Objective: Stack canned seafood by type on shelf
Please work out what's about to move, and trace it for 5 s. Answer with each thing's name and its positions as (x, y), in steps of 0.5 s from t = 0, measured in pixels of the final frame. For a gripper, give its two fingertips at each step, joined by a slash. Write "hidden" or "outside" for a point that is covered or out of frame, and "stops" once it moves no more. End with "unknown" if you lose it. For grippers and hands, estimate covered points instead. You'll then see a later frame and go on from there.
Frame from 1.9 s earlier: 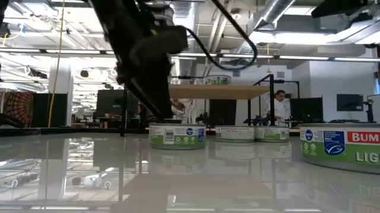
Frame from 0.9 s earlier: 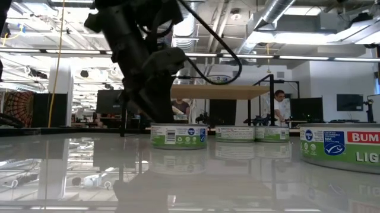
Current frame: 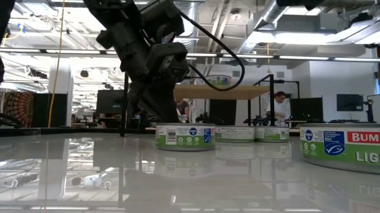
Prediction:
green tuna can: (185, 137) (183, 135) (181, 135) (175, 135) (172, 135) (172, 135) (168, 135) (164, 135) (161, 132) (155, 124) (153, 119)
robot's left gripper: (174, 130)/(174, 130) (175, 130)/(175, 130) (171, 129)/(171, 129) (171, 126)/(171, 126) (165, 84)/(166, 84) (158, 108)/(161, 109) (150, 129)/(152, 129) (140, 142)/(140, 142) (136, 143)/(136, 143) (131, 147)/(131, 147) (130, 121)/(130, 121)
robot's right gripper: outside/(277, 5) outside/(279, 12) (292, 3)/(273, 22) outside/(272, 20) (274, 13)/(258, 28) (266, 4)/(253, 20) (267, 7)/(254, 23) (267, 5)/(254, 22) (213, 61)/(205, 61) (177, 90)/(175, 83) (201, 82)/(198, 81)

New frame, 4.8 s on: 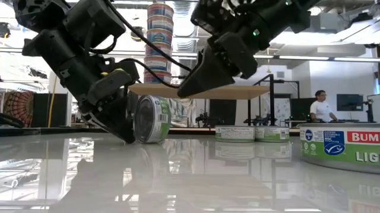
green tuna can: (152, 119) (155, 119) (156, 119) (157, 119) (141, 118) (189, 65) (201, 52) (205, 48) (207, 43) (208, 39) (209, 27)
robot's left gripper: (131, 142)/(131, 142) (129, 86)/(127, 85) (168, 80)/(152, 81) (168, 99)/(146, 100) (148, 117)/(136, 117) (193, 66)/(190, 63) (208, 43)/(210, 42) (205, 44)/(208, 42) (206, 40)/(208, 39) (207, 37)/(208, 36) (208, 28)/(209, 27)
robot's right gripper: (180, 97)/(180, 92) (235, 44)/(226, 51) (258, 33)/(248, 48) (271, 32)/(262, 47) (260, 41)/(253, 54) (278, 35)/(270, 41) (236, 33)/(235, 37) (220, 35)/(219, 36) (219, 31)/(217, 33) (214, 30)/(212, 34) (210, 33)/(209, 35)

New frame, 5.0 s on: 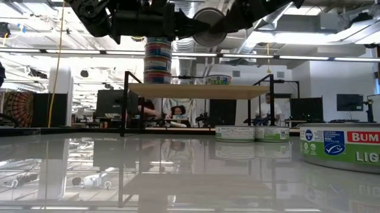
green tuna can: (209, 27) (217, 37) (225, 46) (226, 57) (218, 64) (218, 67) (220, 69) (222, 70) stops
robot's left gripper: (208, 28)/(209, 27) (202, 38)/(207, 35) (183, 20)/(187, 21) (174, 33)/(171, 37) (170, 32)/(165, 37) (168, 29)/(163, 33) (167, 30)/(162, 34) (167, 33)/(161, 38) (167, 34)/(161, 39) (166, 34)/(161, 39) (171, 58)/(171, 55)
robot's right gripper: (210, 33)/(209, 35) (213, 31)/(213, 33) (225, 47)/(226, 53) (227, 53)/(230, 62) (214, 57)/(218, 67) (214, 61)/(218, 71) (219, 65)/(224, 76) (220, 65)/(228, 80) (223, 62)/(232, 78) (233, 65)/(244, 78) (253, 54)/(262, 63)

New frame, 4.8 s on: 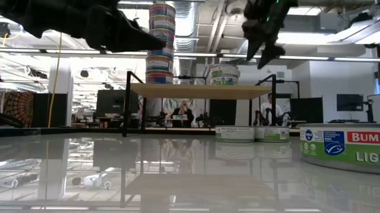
green tuna can: (235, 134) (235, 134) (235, 134) (235, 134) (235, 134) (235, 134) (231, 134) (226, 135) (222, 135) (209, 135) (207, 135)
robot's left gripper: (166, 45)/(164, 47) (175, 52)/(175, 48) (166, 71)/(167, 67) (178, 82)/(180, 81) (221, 107)/(223, 115) (223, 118)/(222, 121) (223, 118)/(220, 122) (232, 129)/(232, 137) (208, 132)/(200, 134) (197, 99)/(195, 99) (195, 109)/(199, 111)
robot's right gripper: (248, 60)/(259, 68) (262, 48)/(269, 58) (268, 53)/(265, 60) (264, 71)/(262, 78) (291, 83)/(288, 86) (299, 70)/(293, 76) (293, 58)/(287, 68) (290, 53)/(284, 64) (290, 53)/(284, 64) (308, 19)/(292, 43) (316, 20)/(299, 46)

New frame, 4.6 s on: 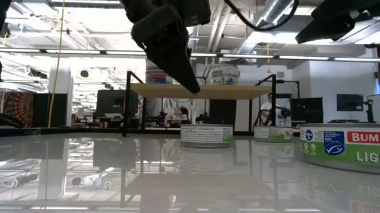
green tuna can: (207, 135) (207, 135) (207, 135) (206, 135) (204, 135) (205, 135) (209, 135) (205, 126) (199, 118) stops
robot's left gripper: (197, 93)/(196, 94) (195, 110)/(201, 109) (180, 128)/(192, 118) (179, 129)/(185, 125) (179, 121)/(185, 118) (180, 123)/(186, 120) (179, 140)/(185, 137) (175, 148)/(175, 148) (172, 151)/(172, 151) (174, 128)/(174, 128) (165, 57)/(165, 57)
robot's right gripper: (315, 19)/(296, 43) (314, 14)/(297, 42) outside/(284, 29) outside/(289, 16) outside/(287, 18) outside/(286, 15) outside/(286, 11) outside/(291, 15) (275, 35)/(262, 58) (227, 85)/(232, 95) (202, 85)/(220, 92)

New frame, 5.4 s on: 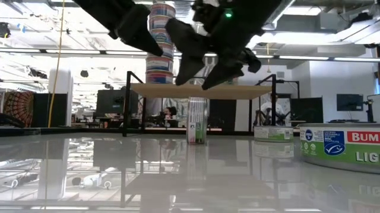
green tuna can: (197, 121) (198, 120) (198, 120) (198, 120) (198, 120) (201, 120) (199, 121) (202, 95) (218, 28) (226, 18) (229, 39)
robot's left gripper: (162, 53)/(162, 53) (152, 38)/(152, 38) (144, 42)/(144, 42) (142, 45)/(142, 45) (142, 39)/(142, 39) (135, 4)/(135, 4) (128, 2)/(128, 2) (125, 8)/(125, 8) outside (136, 8)/(136, 8) (153, 33)/(153, 33)
robot's right gripper: (177, 84)/(203, 88) (170, 98)/(201, 99) (170, 86)/(202, 88) (177, 79)/(212, 85) (194, 86)/(229, 89) (189, 100)/(224, 103) (188, 125)/(216, 125) (205, 123)/(218, 120) (228, 31)/(235, 36) (232, 22)/(237, 29) (233, 37)/(236, 47)

